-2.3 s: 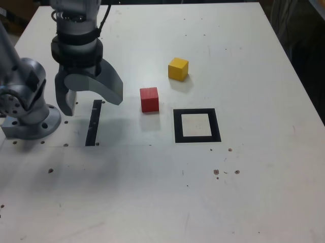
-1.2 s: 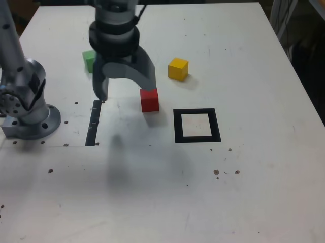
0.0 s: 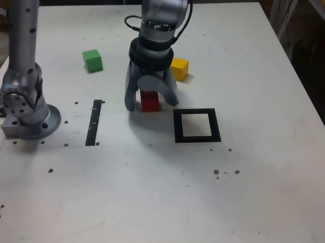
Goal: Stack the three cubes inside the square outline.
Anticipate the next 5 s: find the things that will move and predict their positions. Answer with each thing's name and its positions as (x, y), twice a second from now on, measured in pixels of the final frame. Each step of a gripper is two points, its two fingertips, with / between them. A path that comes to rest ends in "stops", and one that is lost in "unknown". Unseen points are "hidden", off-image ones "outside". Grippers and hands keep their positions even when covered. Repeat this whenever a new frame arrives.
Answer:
red cube: (149, 100) (150, 100) (150, 101) (159, 97) (179, 103) (192, 113) (195, 118) stops
gripper: (168, 111)/(135, 106) (159, 105)/(139, 101) (155, 110)/(142, 107) (159, 106)/(147, 104) (187, 111)/(175, 109) (197, 123)/(182, 120) (215, 130)/(184, 124) (219, 117)/(176, 109) (193, 53)/(151, 42) (193, 64)/(158, 49) (193, 77)/(162, 62)

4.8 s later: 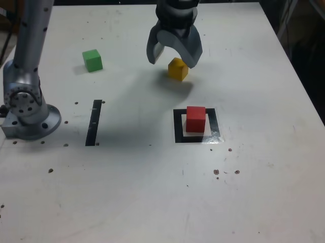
yellow cube: (178, 69) (178, 70) (178, 70) (177, 69) (175, 52) (170, 50) (171, 81) (189, 99) (195, 104) (198, 104) (198, 105)
gripper: (192, 75)/(159, 60) (189, 81)/(163, 68) (185, 80)/(167, 71) (181, 76)/(172, 72) (176, 58)/(169, 55) (171, 56)/(164, 54) (172, 86)/(164, 85) (191, 106)/(183, 105) (194, 110)/(185, 108) (216, 113)/(188, 108) (224, 116)/(182, 107)

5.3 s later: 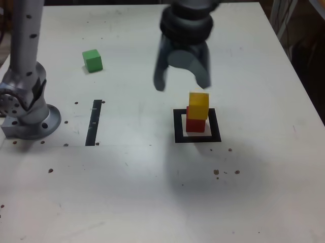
green cube: (92, 61) (92, 61) (92, 61) (92, 61) (93, 61) (93, 61) (93, 61) (102, 59) (130, 46) (177, 64) (199, 76)
gripper: (210, 91)/(164, 83) (140, 54)/(96, 49) (120, 48)/(80, 45) (108, 55)/(73, 55) (104, 65)/(74, 64) (98, 65)/(79, 64) (92, 65)/(81, 65) (98, 61)/(89, 60) (132, 44)/(122, 43) (180, 66)/(170, 65) (198, 78)/(191, 76)

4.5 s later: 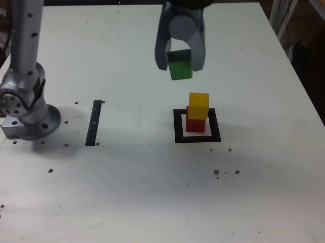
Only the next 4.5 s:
green cube: (180, 65) (200, 76) (200, 83) (199, 87) (198, 90) stops
gripper: (181, 68)/(172, 66) (199, 79)/(191, 77) (199, 85)/(191, 83) (198, 89)/(188, 86) (212, 98)/(186, 91) (231, 90)/(185, 79) (202, 64)/(151, 57) (134, 75)/(84, 62) (116, 103)/(69, 91) (108, 110)/(63, 95)

